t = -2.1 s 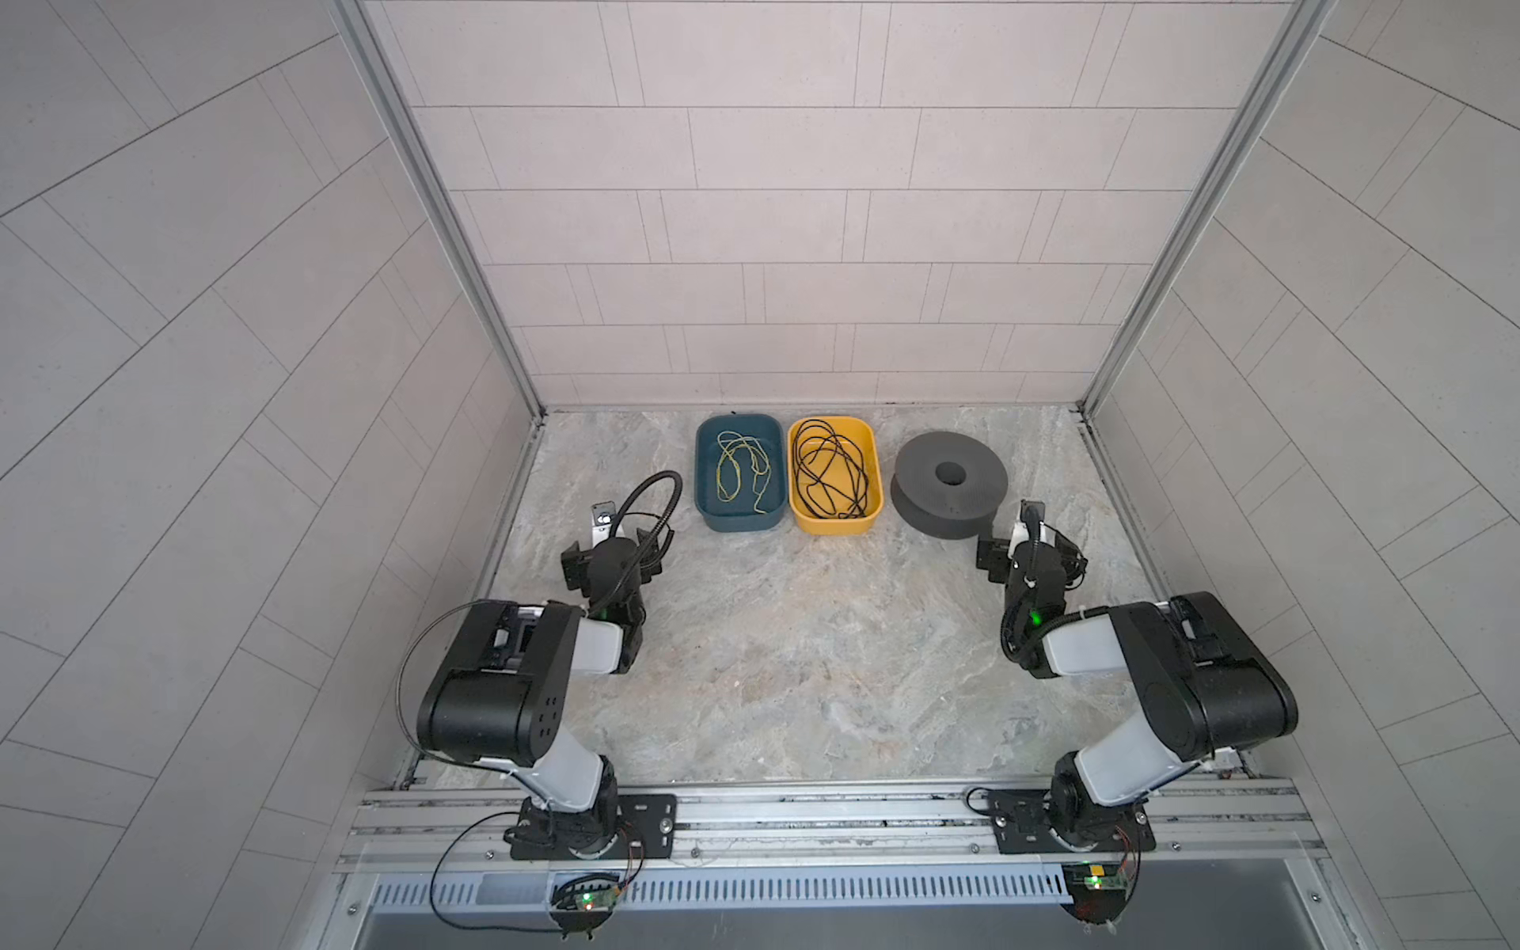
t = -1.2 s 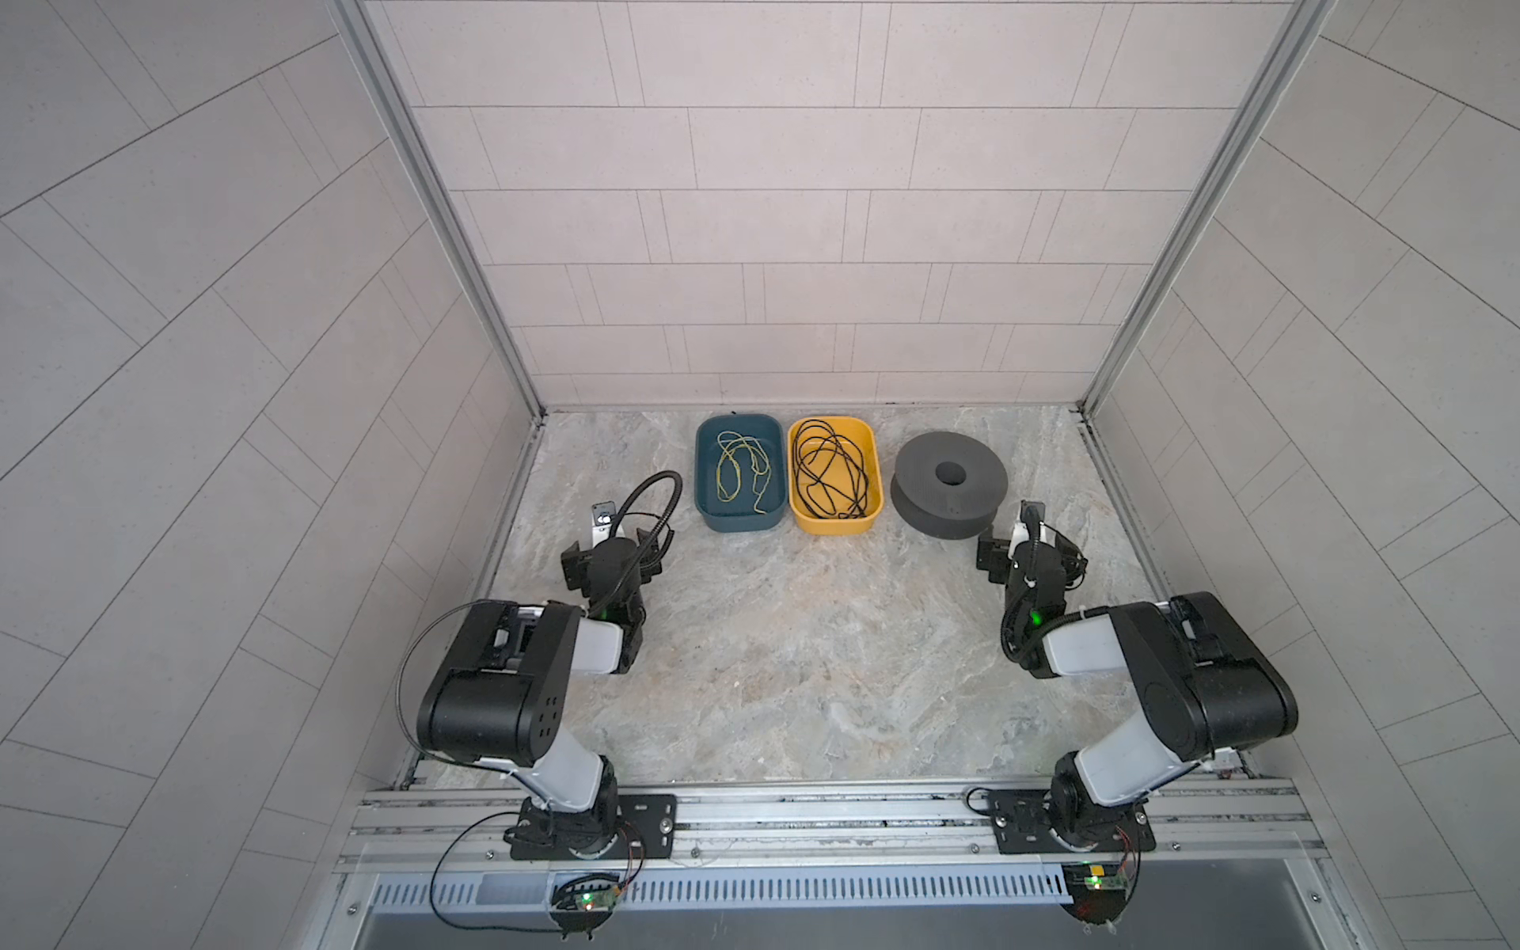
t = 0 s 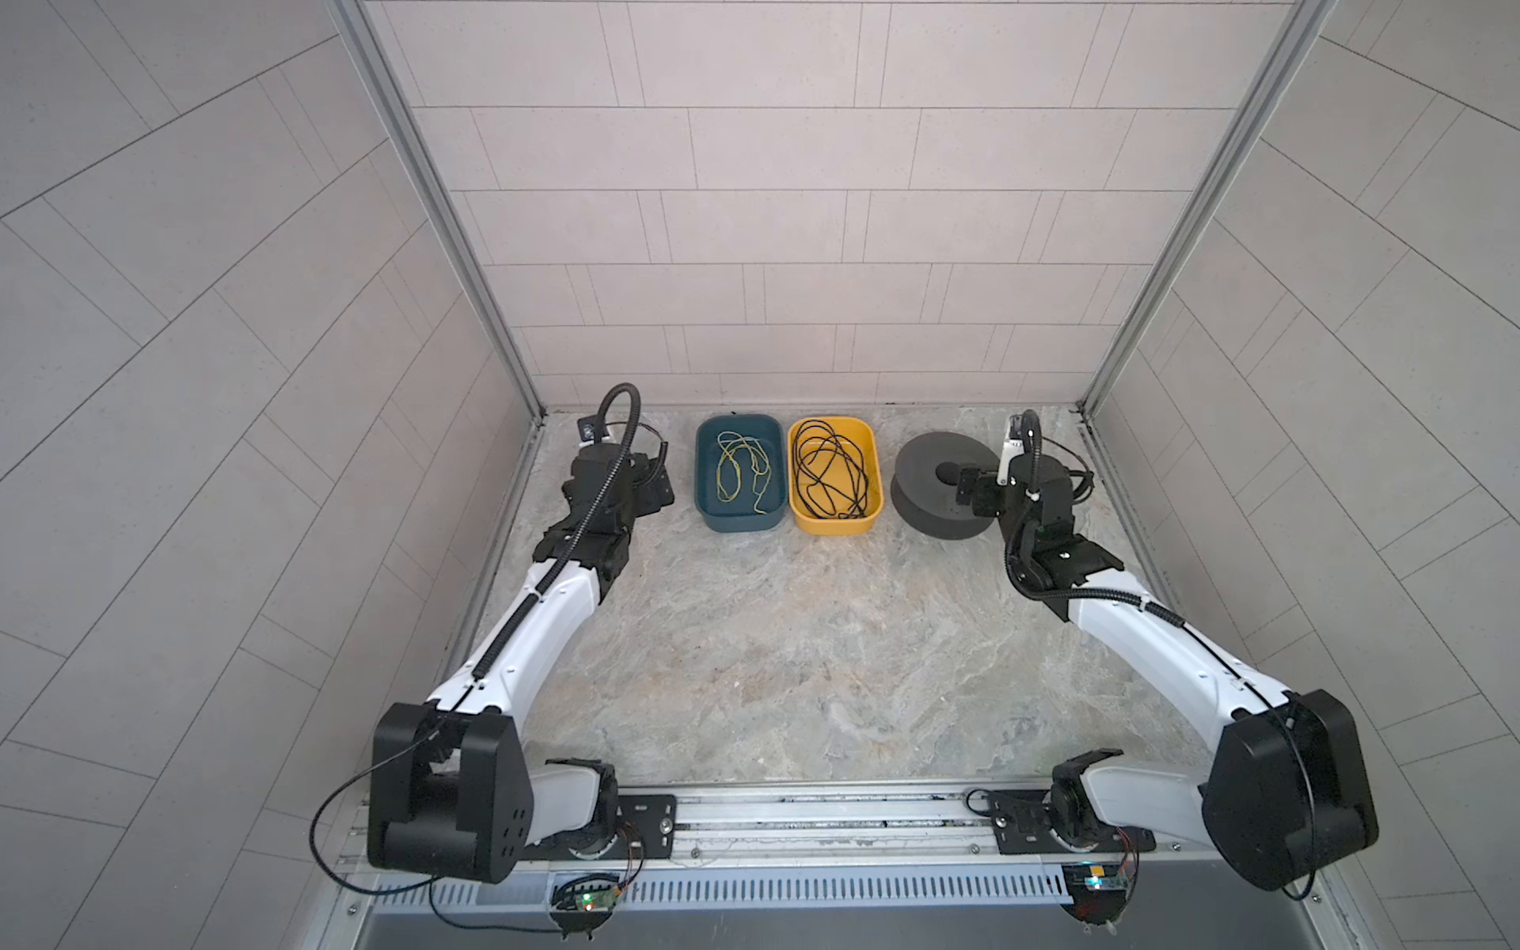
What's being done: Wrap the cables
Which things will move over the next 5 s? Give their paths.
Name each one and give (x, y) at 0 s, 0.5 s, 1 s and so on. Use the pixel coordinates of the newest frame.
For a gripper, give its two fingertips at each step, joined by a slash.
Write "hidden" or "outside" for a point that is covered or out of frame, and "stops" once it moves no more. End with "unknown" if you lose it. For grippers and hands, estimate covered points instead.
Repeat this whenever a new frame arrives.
black cable: (831, 470) (831, 470) (831, 470) (831, 470) (831, 470) (831, 473) (831, 474) (832, 474) (835, 479) (845, 495) (858, 520)
left gripper: (622, 461)/(672, 480) (689, 489)/(698, 525) (696, 499)/(705, 534) (708, 506)/(715, 541) (706, 506)/(713, 541) (705, 506)/(711, 541) (704, 505)/(710, 540) (706, 502)/(712, 538) (721, 495)/(721, 531) stops
right gripper: (941, 473)/(997, 465) (879, 480)/(898, 451) (819, 501)/(826, 470) (807, 508)/(810, 484) (807, 505)/(809, 493) (812, 496)/(814, 489) (827, 476)/(829, 469) (850, 455)/(852, 448) (885, 466)/(887, 459) (926, 567)/(928, 558) (934, 594)/(933, 570)

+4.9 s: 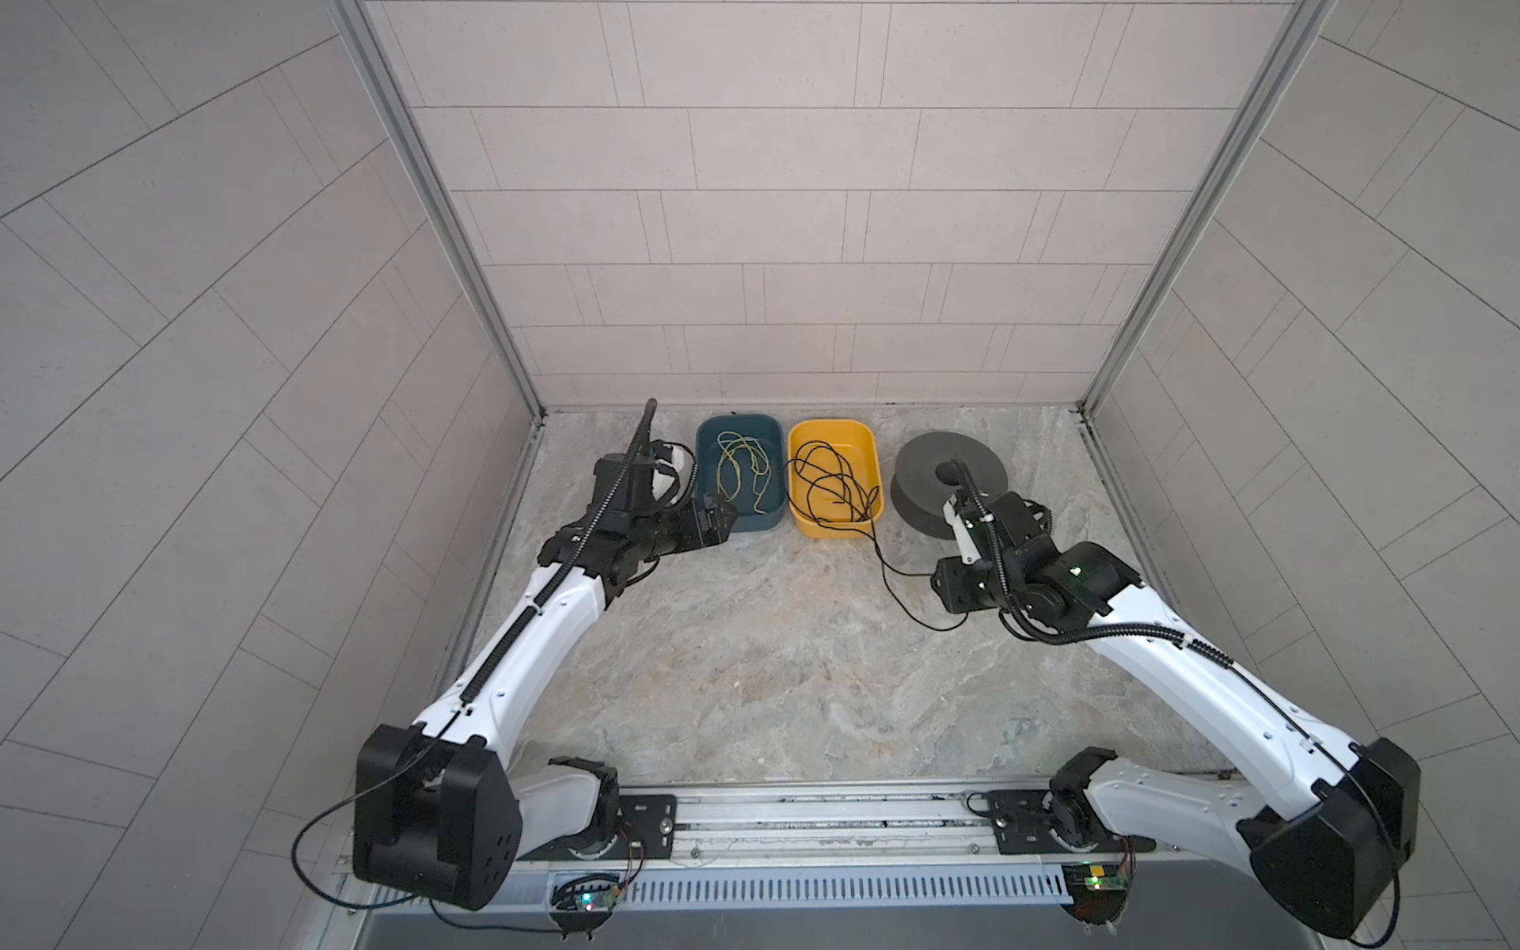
black cable: (860, 518) (851, 533) (844, 547) (841, 552) (839, 551) (843, 541) (846, 528) (857, 541) (864, 558) (872, 574) (876, 582)
left gripper: (729, 499)/(727, 537) (726, 504)/(724, 542) (725, 506)/(722, 544) (724, 508)/(722, 546) (724, 508)/(722, 546) (725, 508)/(723, 546) (732, 502)/(727, 538) (751, 494)/(737, 523) (769, 503)/(751, 534) (787, 512)/(765, 545) (792, 521)/(769, 551)
right gripper: (938, 596)/(938, 575) (896, 576)/(895, 539) (829, 537)/(830, 501) (794, 529)/(803, 498) (790, 525)/(798, 509) (797, 520)/(799, 513) (810, 509)/(812, 502) (843, 548)/(846, 539) (868, 580)/(877, 563) (894, 612)/(907, 588) (883, 589)/(894, 564)

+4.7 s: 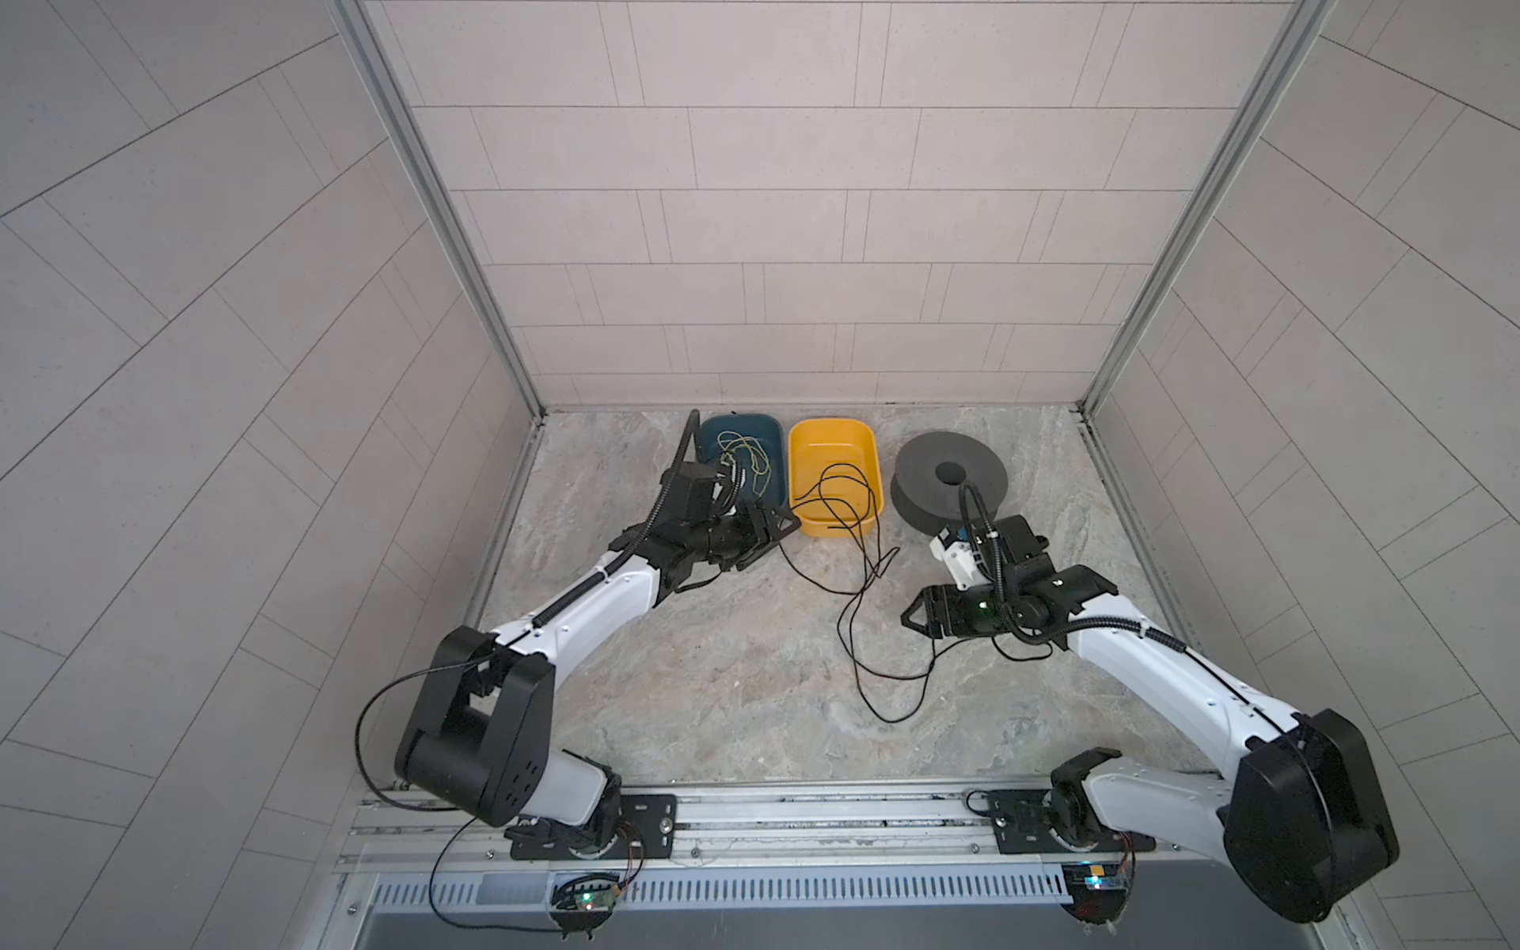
left gripper: (793, 515)/(769, 549) (792, 524)/(769, 552) (791, 532)/(769, 556) (786, 532)/(766, 556) (775, 525)/(756, 551) (768, 514)/(753, 544) (761, 506)/(755, 541) (764, 495)/(757, 537) (779, 493)/(769, 520) (779, 505)/(773, 516) (756, 525)/(752, 535)
right gripper: (903, 622)/(917, 596) (873, 572)/(882, 547) (843, 522)/(848, 499) (847, 517)/(849, 504) (849, 532)/(852, 524) (854, 565)/(856, 558) (842, 564)/(844, 557) (795, 517)/(797, 509) (766, 503)/(768, 488) (773, 508)/(775, 486) (812, 515)/(813, 491)

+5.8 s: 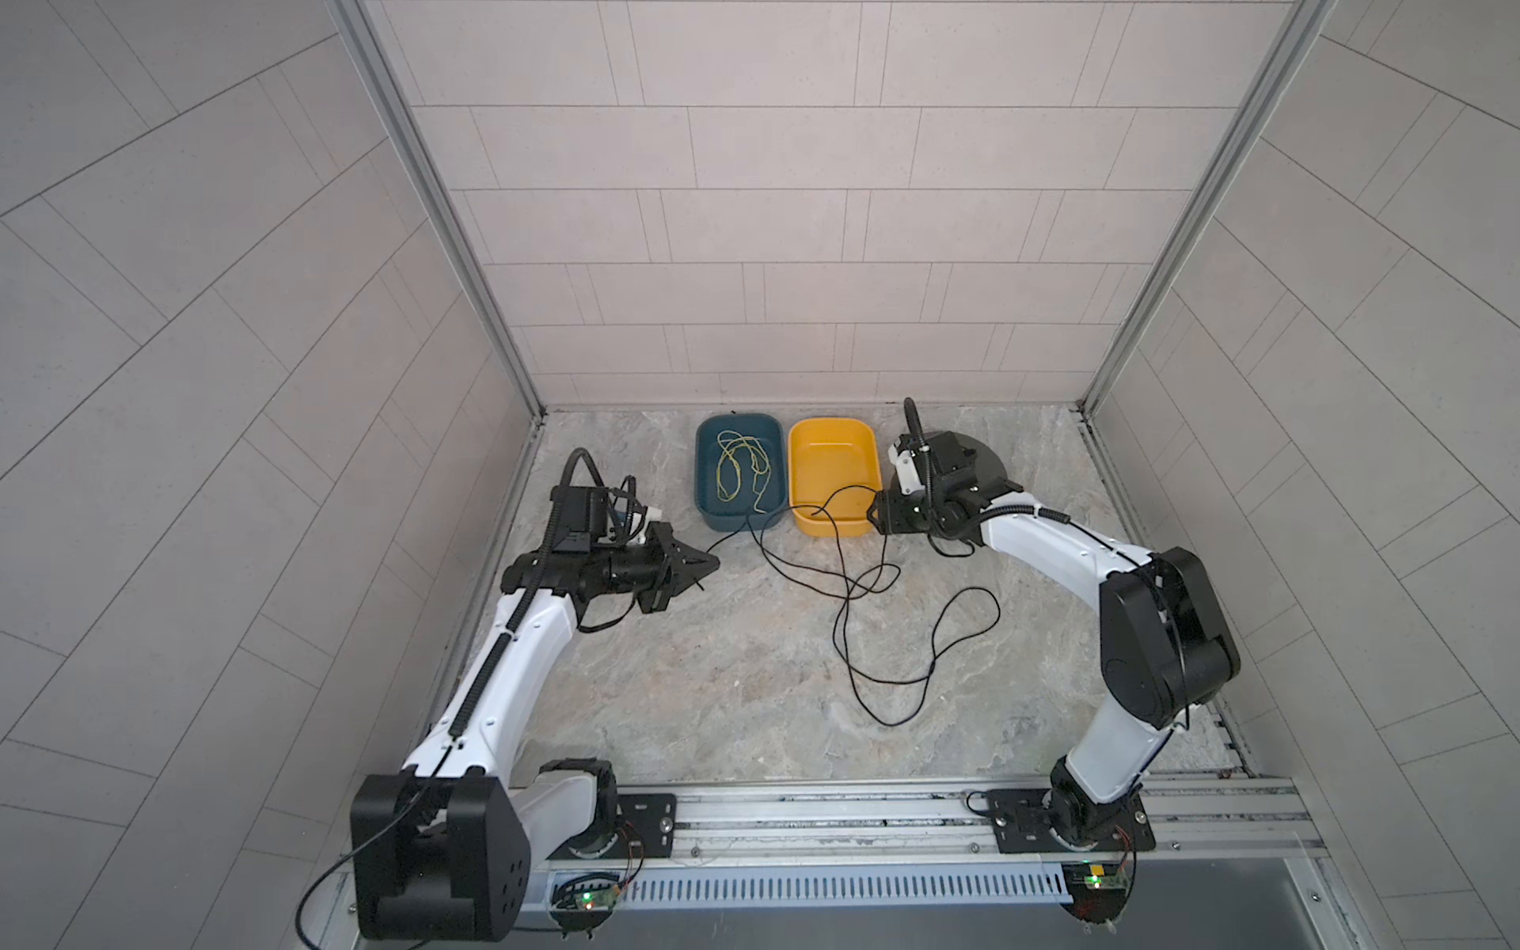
black cable: (864, 589) (864, 589) (869, 586) (896, 593) (910, 604) (902, 608) (898, 608) stops
dark grey spool: (950, 484) (950, 484) (950, 484) (950, 484) (950, 484) (950, 484) (950, 484) (950, 484) (948, 476) (934, 490) (911, 519)
left gripper: (720, 558)/(717, 565) (720, 558)/(717, 565) (716, 558)/(714, 565) (716, 552)/(714, 560) (717, 545)/(715, 552) (718, 554)/(715, 561) (719, 568)/(717, 575) (717, 579)/(715, 586) (717, 591)/(715, 598) (715, 610)/(713, 617) (713, 634)/(710, 641)
right gripper: (874, 525)/(874, 499) (880, 535)/(882, 522) (908, 519)/(910, 511) (1003, 535)/(1005, 528) (1058, 565)/(1063, 554) (1026, 547)/(1041, 522) (994, 509)/(1010, 491) (988, 490)/(989, 476) (985, 481)/(985, 468) (962, 493)/(962, 479) (926, 520)/(926, 502)

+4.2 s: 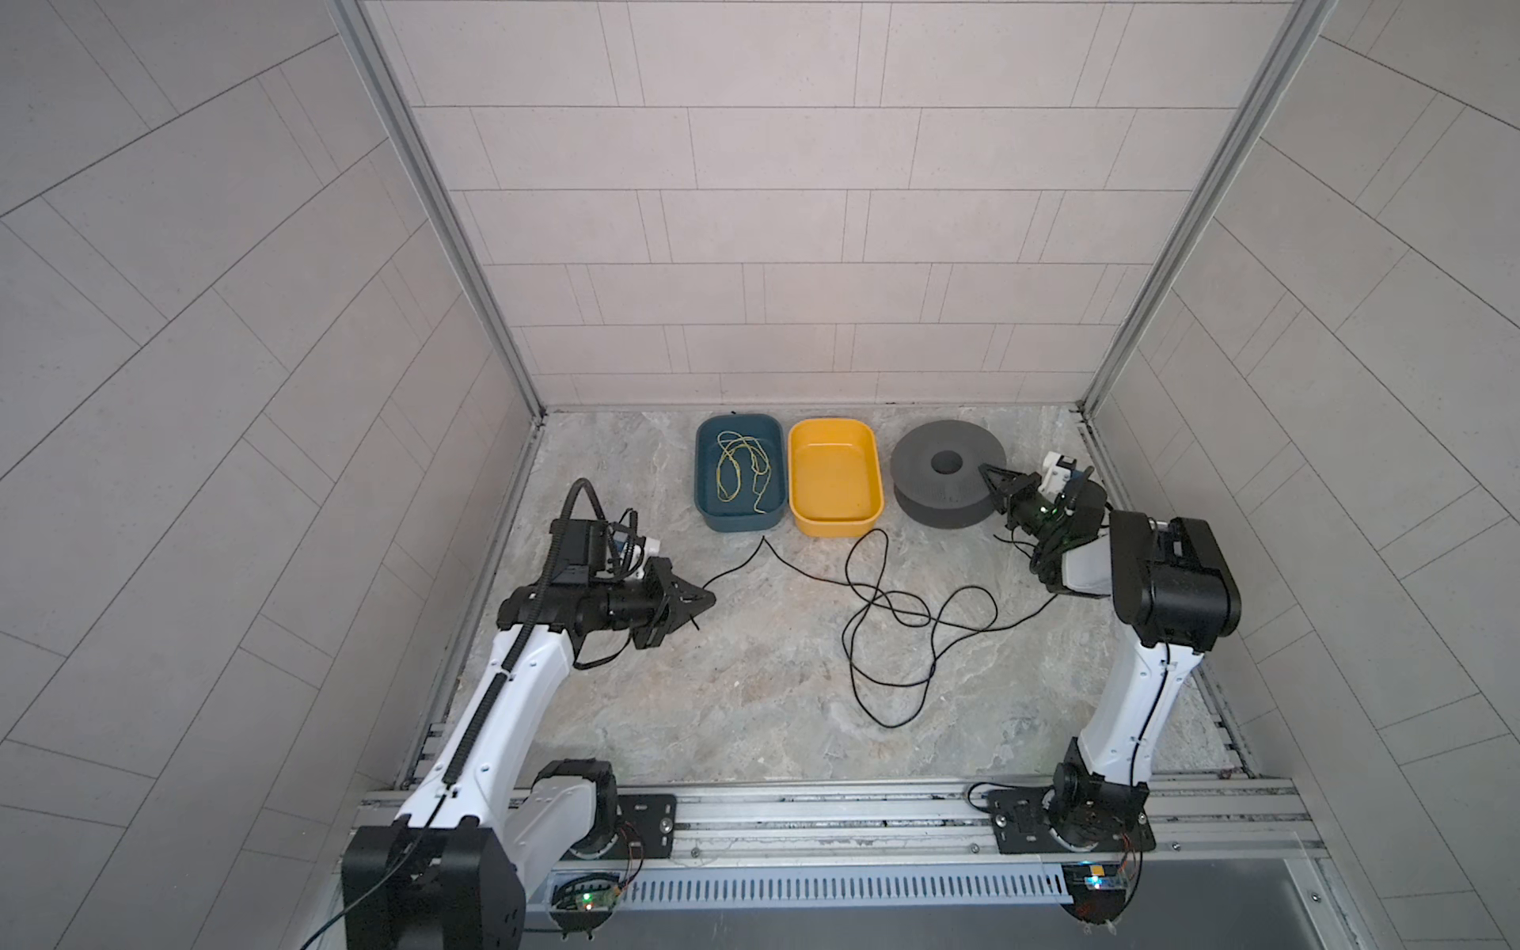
dark grey spool: (948, 473) (925, 501) (902, 530) (850, 546) (821, 534) (791, 522) stops
left gripper: (717, 596)/(715, 603) (714, 620)/(712, 627) (711, 644)/(709, 651) (705, 660)/(703, 667) (703, 671)/(701, 678) (701, 682)/(698, 689) (701, 682)/(698, 689) (707, 676)/(704, 684) (720, 654)/(717, 661) (761, 595)/(759, 602) (788, 532)/(786, 539)
right gripper: (983, 477)/(983, 465) (948, 504)/(948, 488) (912, 531)/(912, 511) (848, 549)/(848, 527) (799, 543)/(802, 521) (751, 537)/(755, 515) (727, 527)/(751, 501) (726, 526)/(753, 499) (735, 521)/(746, 486) (822, 551)/(804, 511) (854, 577)/(827, 543)

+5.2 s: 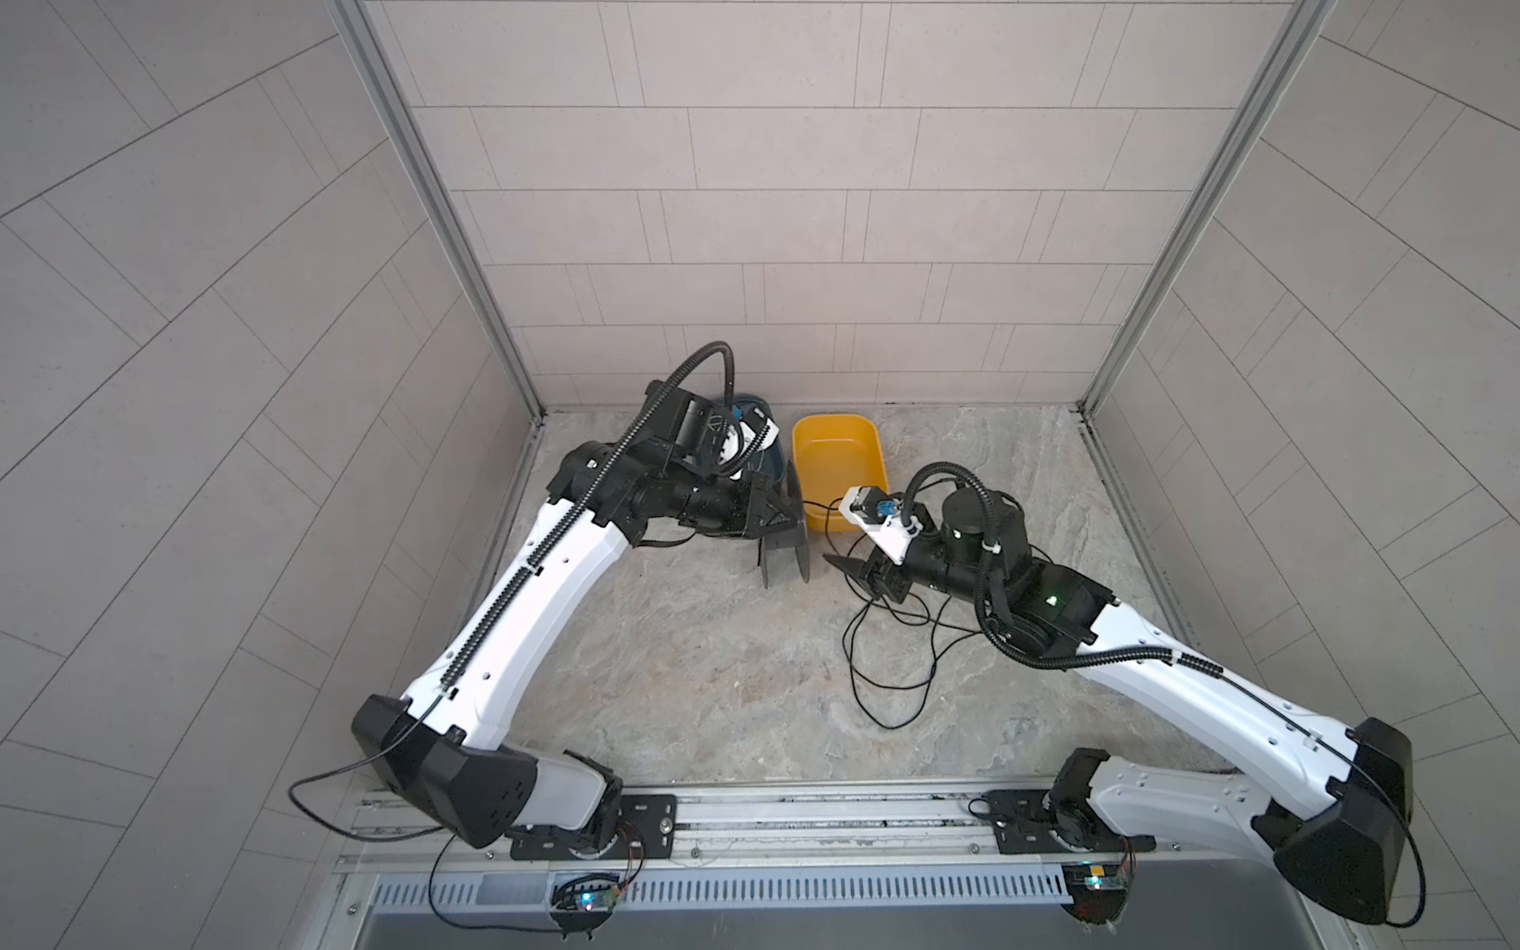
dark grey spool: (781, 520) (781, 520) (781, 520) (781, 520) (781, 520) (781, 520) (780, 522) (775, 530) (771, 538) (771, 544) (770, 551)
left gripper: (796, 508)/(793, 515) (793, 513)/(791, 520) (793, 515)/(791, 522) (786, 493)/(786, 524) (779, 485)/(776, 513) (757, 480)/(750, 515) (782, 485)/(770, 517) (786, 500)/(771, 524) (787, 511)/(771, 530) (784, 518)/(768, 536) (780, 525)/(766, 542)
right gripper: (850, 582)/(822, 553) (834, 556)/(812, 532) (820, 532)/(814, 522) (831, 526)/(832, 519) (897, 541)/(899, 534) (932, 550)/(934, 542) (935, 553)/(937, 545) (931, 548)/(933, 541) (922, 546)/(924, 539) (907, 545)/(910, 538) (893, 544)/(895, 537)

